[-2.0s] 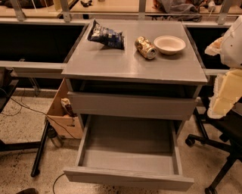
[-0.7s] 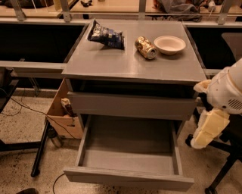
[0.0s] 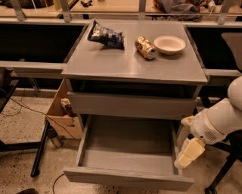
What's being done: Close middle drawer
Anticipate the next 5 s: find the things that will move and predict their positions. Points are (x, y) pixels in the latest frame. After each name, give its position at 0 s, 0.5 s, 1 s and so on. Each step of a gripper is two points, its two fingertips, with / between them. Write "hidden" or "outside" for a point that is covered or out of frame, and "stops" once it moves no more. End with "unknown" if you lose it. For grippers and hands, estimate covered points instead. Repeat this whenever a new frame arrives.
robot gripper: (182, 122)/(178, 166) (178, 133)/(174, 174) (172, 137)/(169, 176) (173, 152)/(167, 187) (181, 166)/(169, 192) (193, 167)/(179, 192) (198, 169)/(182, 192) (195, 178)/(179, 192) (192, 185)/(173, 192) (188, 185)/(165, 192) (184, 182)/(162, 189)

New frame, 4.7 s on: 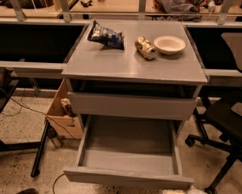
grey wooden drawer: (129, 152) (129, 150) (130, 147) (130, 144) (130, 141) (130, 138) (130, 133) (130, 128) (130, 125) (131, 123) (131, 121)
robot gripper: (187, 185)/(163, 192) (182, 181)/(161, 188) (178, 177)/(159, 183) (175, 173)/(157, 179) (173, 169)/(155, 175) (171, 166)/(154, 172) (167, 159)/(151, 165) (163, 152)/(148, 158) (161, 148)/(147, 153) (160, 144)/(146, 149) (158, 141)/(145, 145)

